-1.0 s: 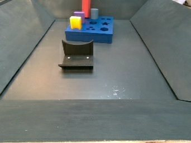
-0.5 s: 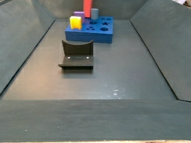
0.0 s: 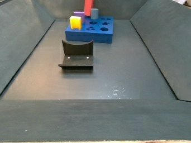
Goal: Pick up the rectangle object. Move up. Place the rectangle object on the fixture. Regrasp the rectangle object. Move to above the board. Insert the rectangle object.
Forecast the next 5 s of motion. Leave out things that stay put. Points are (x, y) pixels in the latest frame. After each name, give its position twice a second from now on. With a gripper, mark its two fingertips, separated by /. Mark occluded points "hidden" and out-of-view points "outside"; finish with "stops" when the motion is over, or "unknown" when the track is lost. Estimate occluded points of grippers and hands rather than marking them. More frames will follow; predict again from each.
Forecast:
red rectangular block: (89, 4) (87, 4) (84, 4) (82, 4) (81, 4) (82, 4) (84, 5) stops

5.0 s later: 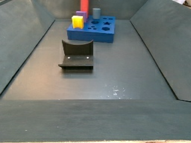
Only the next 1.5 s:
gripper: outside outside (80, 2)/(86, 2) (78, 4)/(85, 5)

